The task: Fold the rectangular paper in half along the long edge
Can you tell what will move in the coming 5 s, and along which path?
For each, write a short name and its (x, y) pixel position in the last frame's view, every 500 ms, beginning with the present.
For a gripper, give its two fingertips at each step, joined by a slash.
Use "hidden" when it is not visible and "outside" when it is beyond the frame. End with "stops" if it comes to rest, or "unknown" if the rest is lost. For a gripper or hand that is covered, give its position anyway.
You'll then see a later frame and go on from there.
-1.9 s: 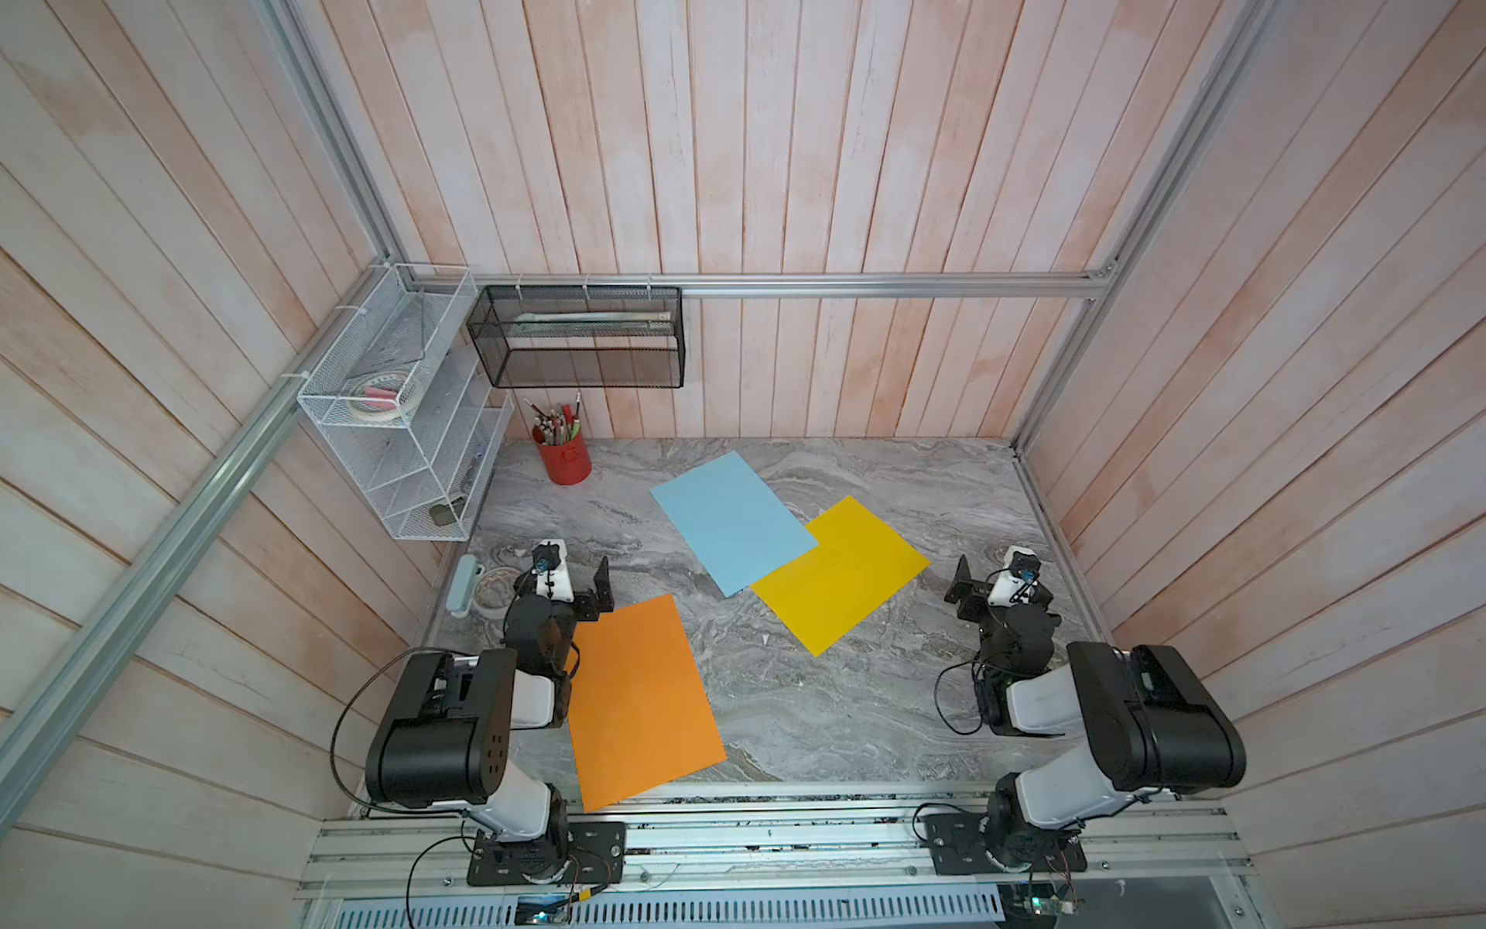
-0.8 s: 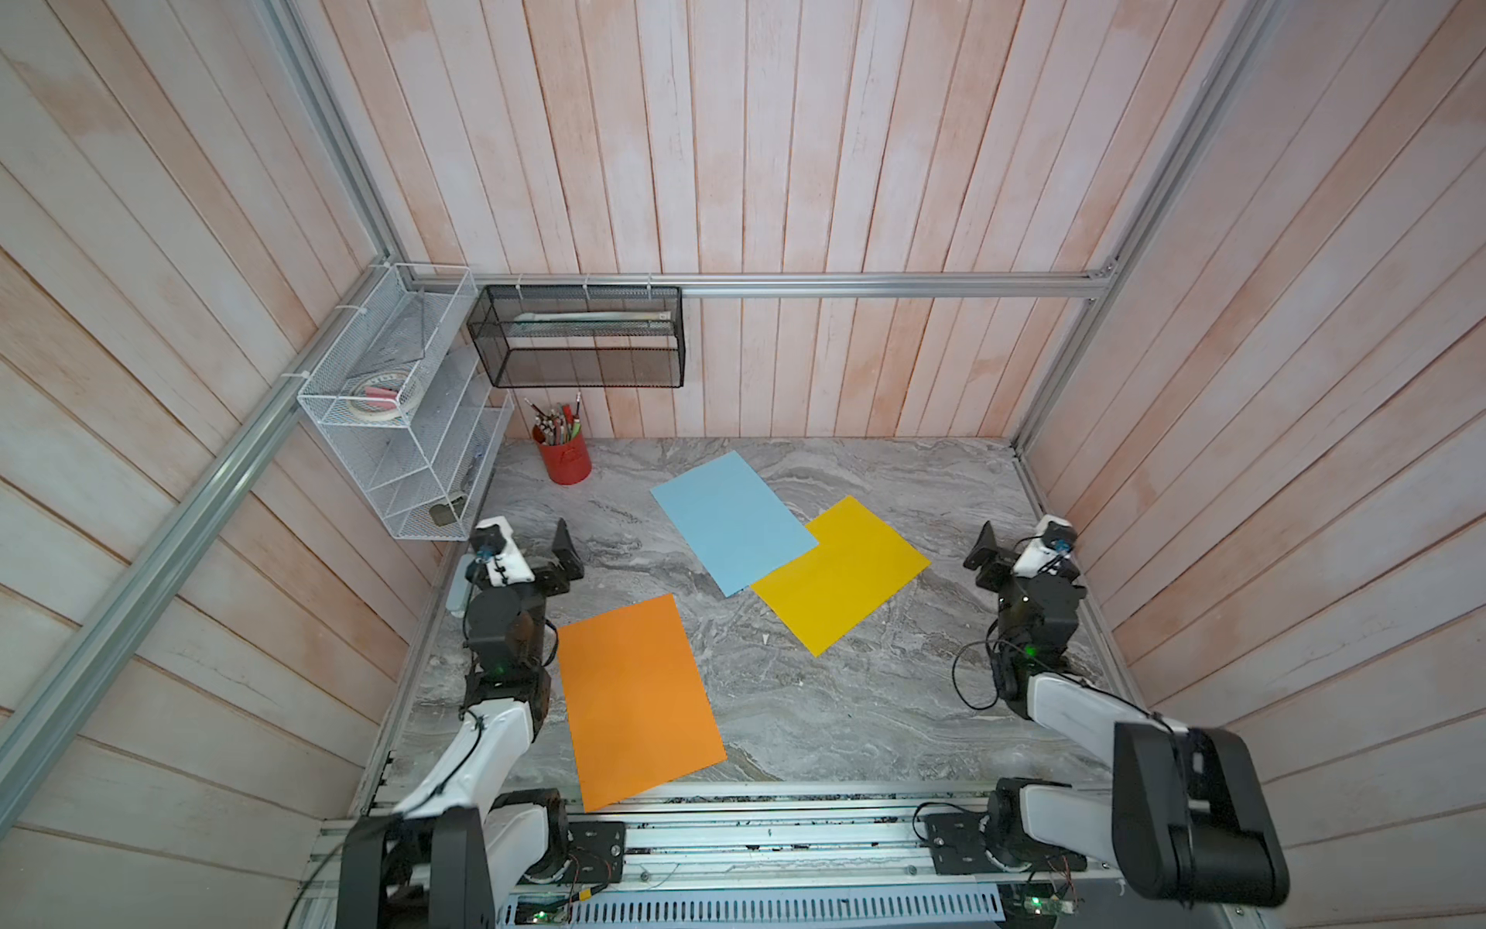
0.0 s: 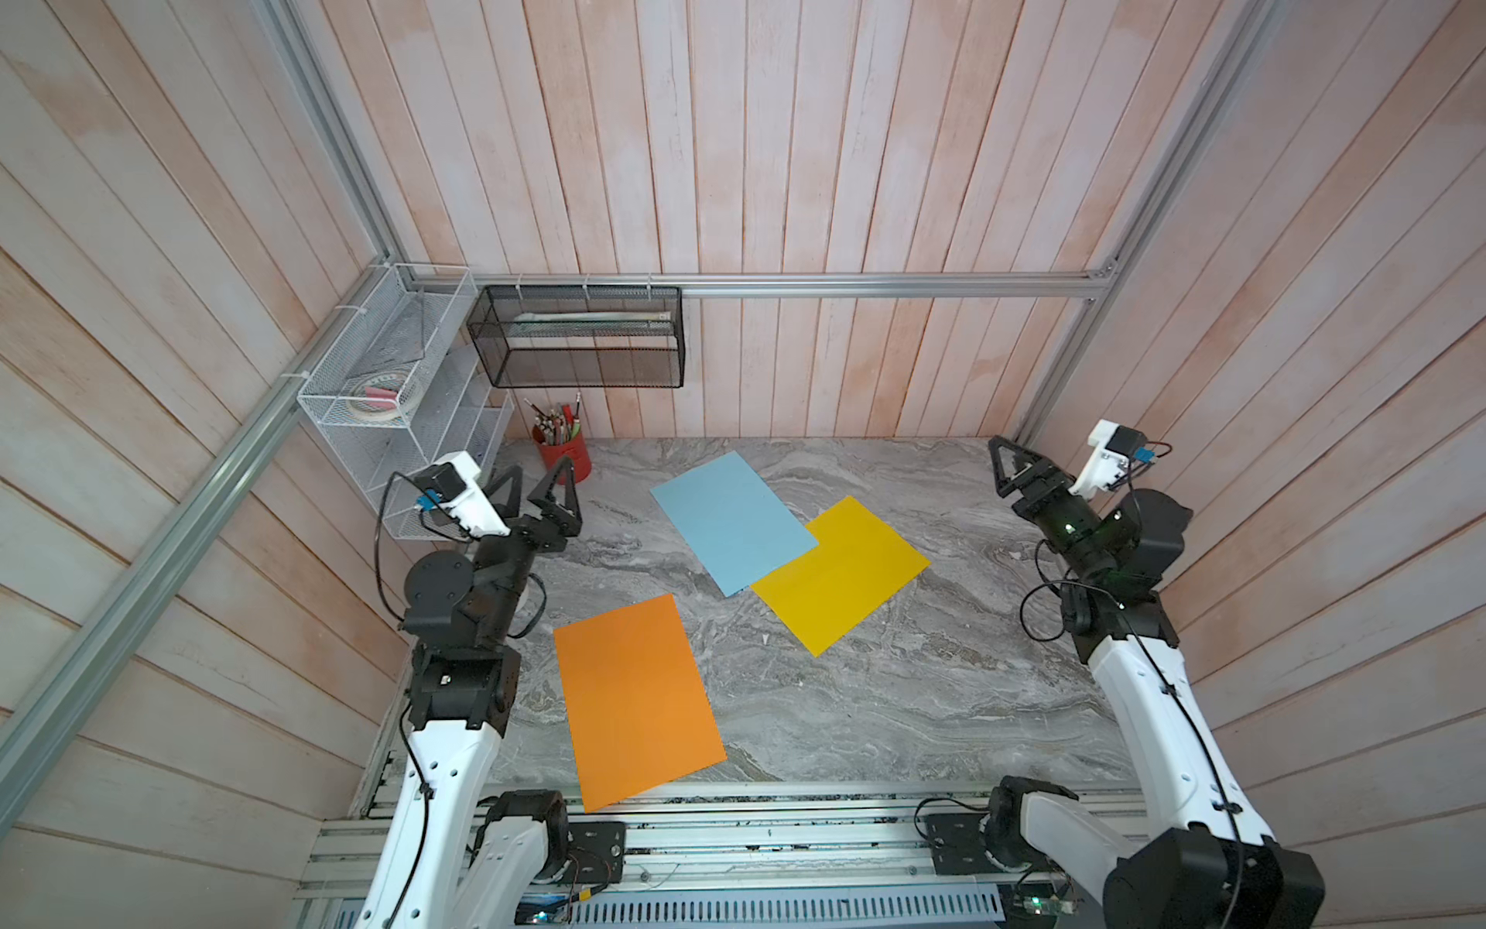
yellow paper sheet: (838, 574) (838, 574) (838, 574) (840, 582) (872, 596) (880, 597) (878, 598) (868, 605) (854, 614) stops
robot's left gripper: (521, 466)/(569, 459) (690, 504)/(711, 507) (725, 528)/(726, 528) (740, 549)/(740, 549) (791, 559)/(791, 559) (836, 541)/(837, 541) (821, 581)/(821, 581) (813, 618)/(813, 618) (827, 634)/(828, 634) (850, 571)/(850, 571) (850, 600)/(850, 600)
robot's right gripper: (994, 440)/(1017, 455) (865, 514)/(878, 520) (833, 568)/(833, 568) (837, 611)/(837, 611) (918, 625)/(918, 625) (943, 629)/(943, 629) (950, 617)/(950, 617) (945, 591)/(945, 591) (911, 576)/(911, 576) (903, 596)/(915, 607) (912, 605)/(927, 619)

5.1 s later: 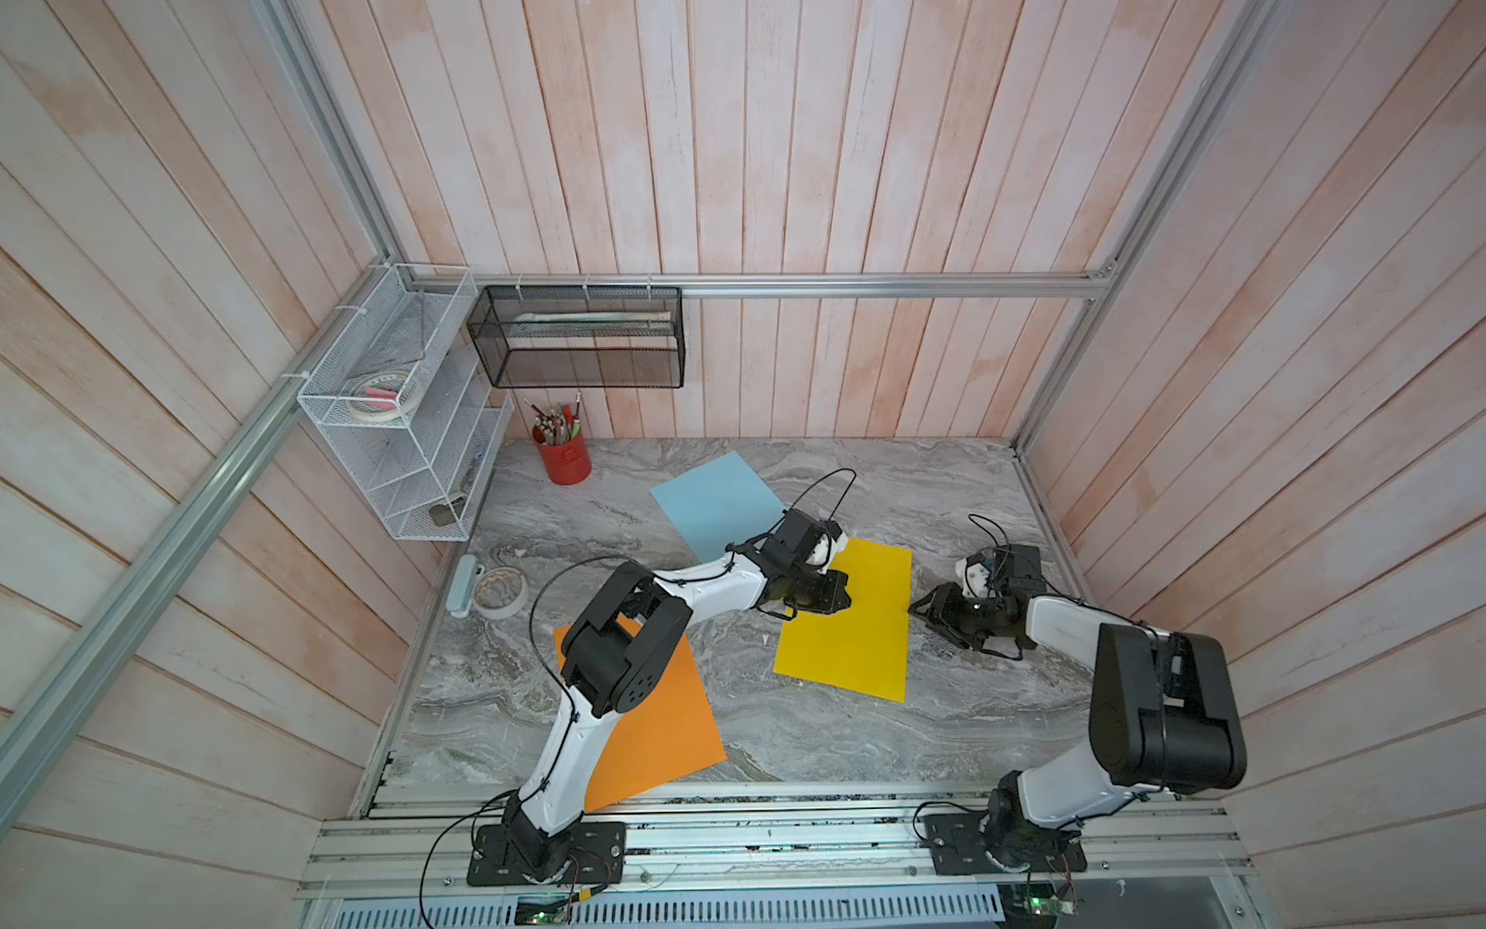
yellow paper sheet: (852, 615) (852, 615) (845, 611) (847, 611) (845, 613) (858, 618) (873, 623) (863, 638) (854, 662) stops
robot's left gripper: (850, 603)/(850, 603) (843, 621)/(843, 621) (845, 622)/(845, 622) (845, 623)/(845, 623) (844, 626)/(844, 626) (818, 572)/(818, 572) (799, 620)/(799, 620) (821, 628)/(821, 628) (805, 646)/(806, 646) (790, 658)/(791, 658) (786, 667)/(786, 667)
robot's right gripper: (911, 610)/(927, 623) (903, 607)/(918, 621) (860, 596)/(875, 607) (870, 586)/(881, 598) (892, 604)/(893, 604) (901, 603)/(901, 603) (922, 598)/(922, 598) (899, 617)/(899, 617) (897, 642)/(897, 642) stops

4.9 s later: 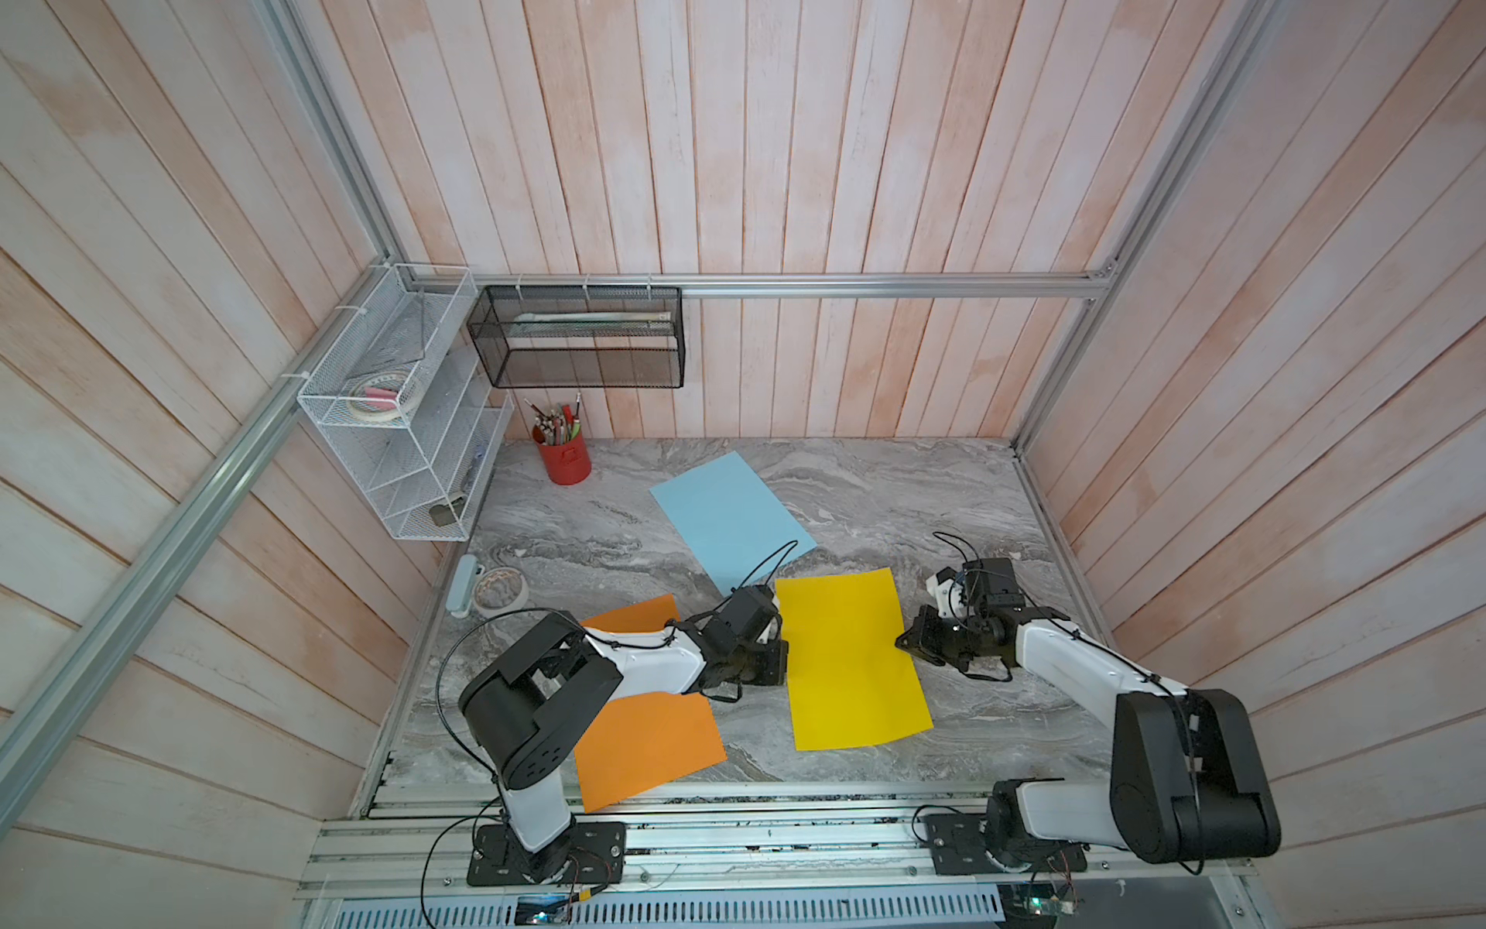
yellow paper sheet: (850, 660) (848, 658) (839, 655) (830, 655) (827, 655) stops
robot's left gripper: (785, 668)/(785, 668) (786, 667)/(786, 667) (788, 666)/(788, 666) (790, 664)/(791, 664) (791, 664)/(791, 664) (791, 664)/(791, 664) (792, 664)/(792, 664) (790, 662)/(790, 662) (753, 660)/(753, 660) (784, 636)/(784, 636) (799, 640)/(799, 640)
robot's right gripper: (898, 642)/(898, 642) (895, 639)/(895, 639) (866, 631)/(866, 631) (825, 639)/(825, 639) (807, 646)/(807, 646) stops

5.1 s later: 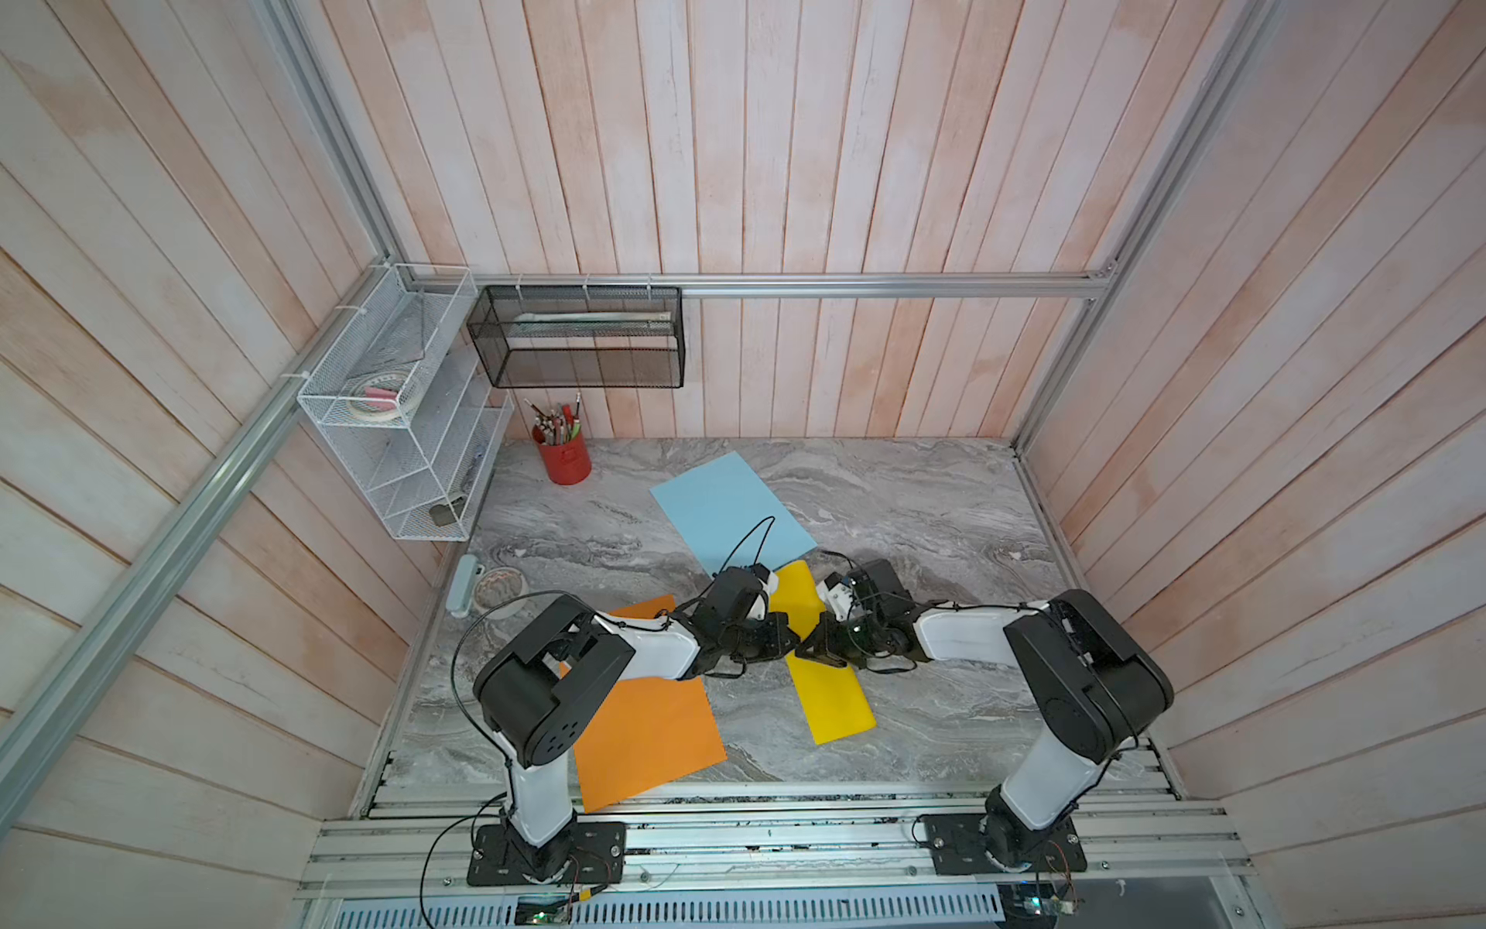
robot's right gripper: (797, 653)/(797, 653) (797, 653)/(797, 653) (797, 653)/(797, 653) (798, 656)/(798, 656) (799, 658)/(799, 658) (818, 616)/(818, 616) (842, 640)/(842, 640) (856, 629)/(856, 629) (830, 616)/(830, 616) (859, 617)/(859, 617) (829, 585)/(829, 585)

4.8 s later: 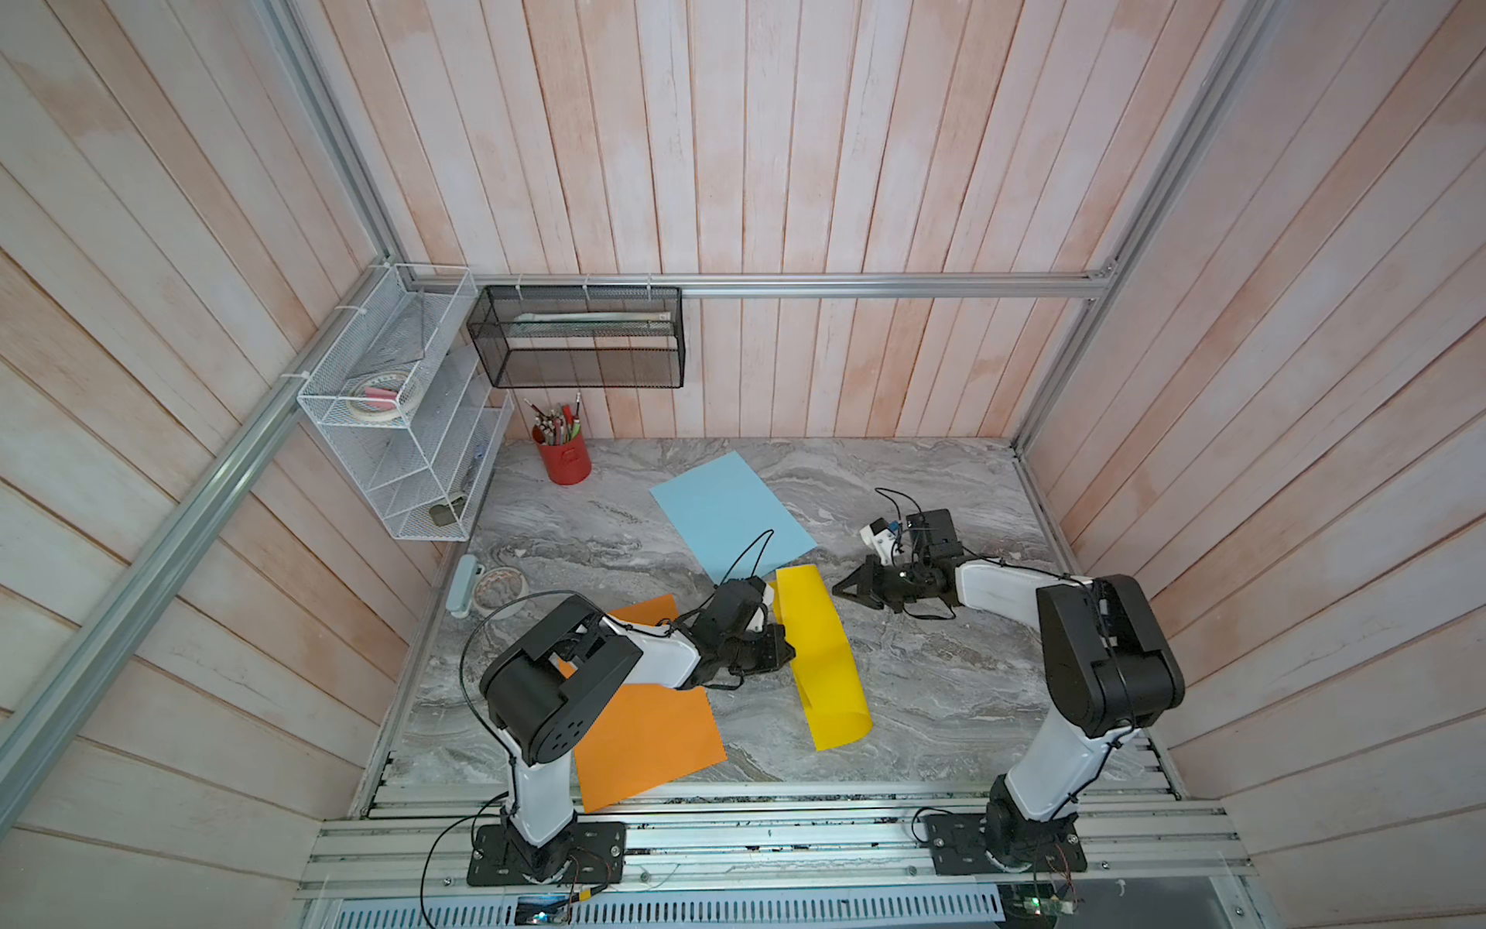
robot's right gripper: (834, 590)/(834, 590) (828, 596)/(828, 596) (827, 603)/(827, 603) (829, 603)/(829, 603) (858, 629)/(858, 629) (856, 603)/(856, 603) (854, 604)/(854, 604) (865, 614)/(865, 614) (852, 602)/(852, 602) (867, 612)/(867, 612) (853, 590)/(853, 590)

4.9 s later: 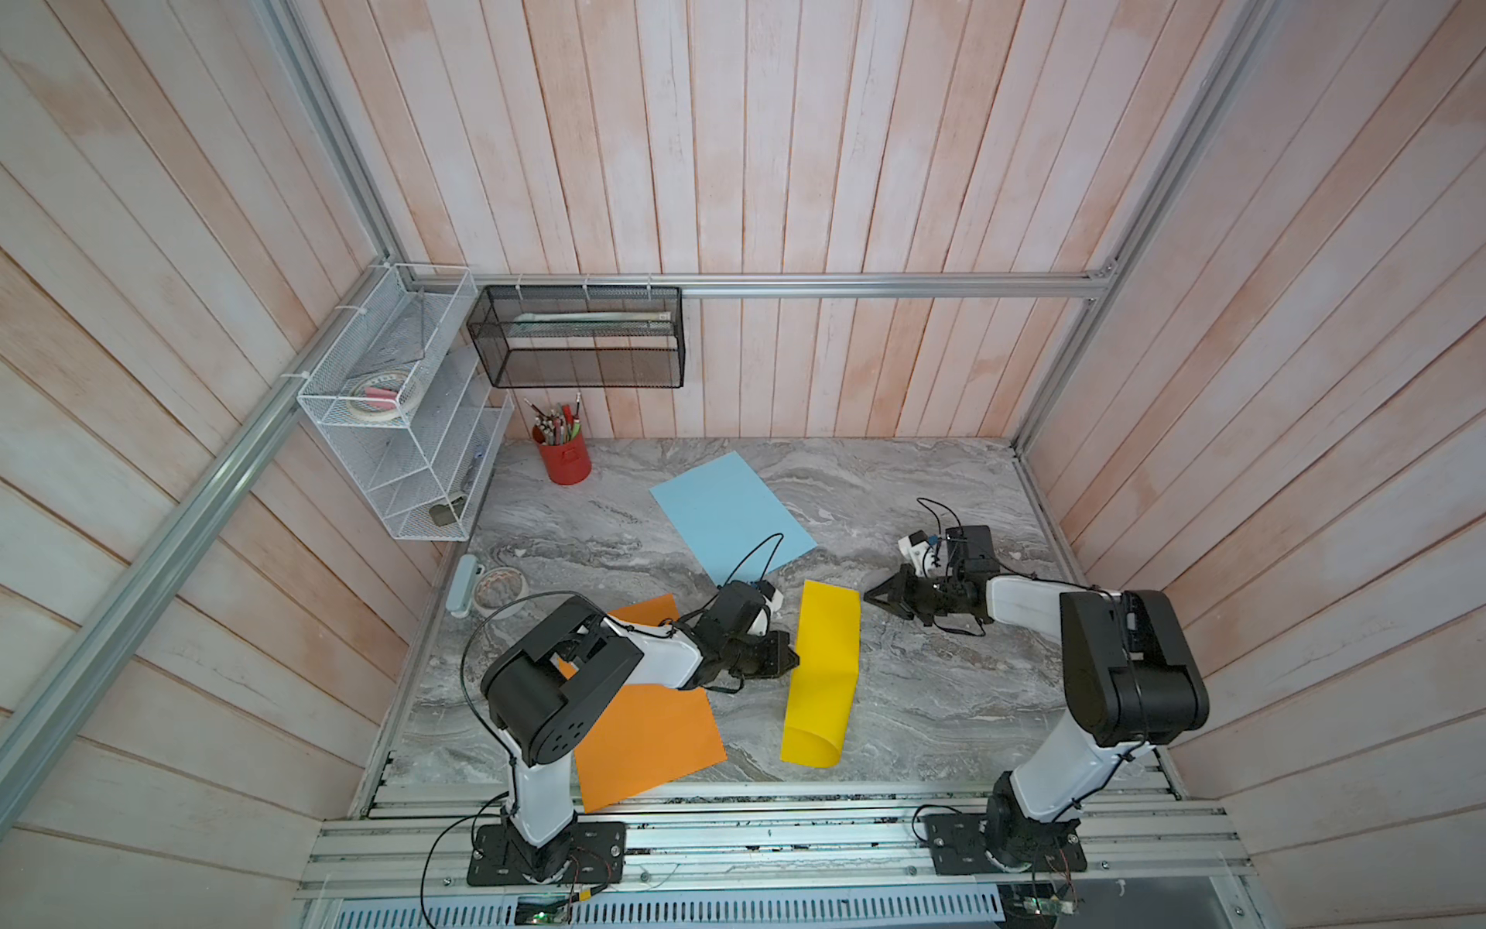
yellow paper sheet: (824, 674) (825, 674) (826, 674) (817, 655) stops
robot's left gripper: (798, 663)/(798, 663) (798, 663)/(798, 663) (799, 663)/(799, 663) (791, 643)/(791, 643) (785, 629)/(785, 629) stops
robot's right gripper: (865, 597)/(865, 597) (860, 606)/(860, 606) (871, 599)/(871, 599) (823, 636)/(823, 636) (824, 656)/(824, 656) (851, 662)/(851, 662) (818, 661)/(818, 661) (857, 680)/(857, 680) (814, 683)/(814, 683) (847, 702)/(847, 702) (811, 695)/(811, 695)

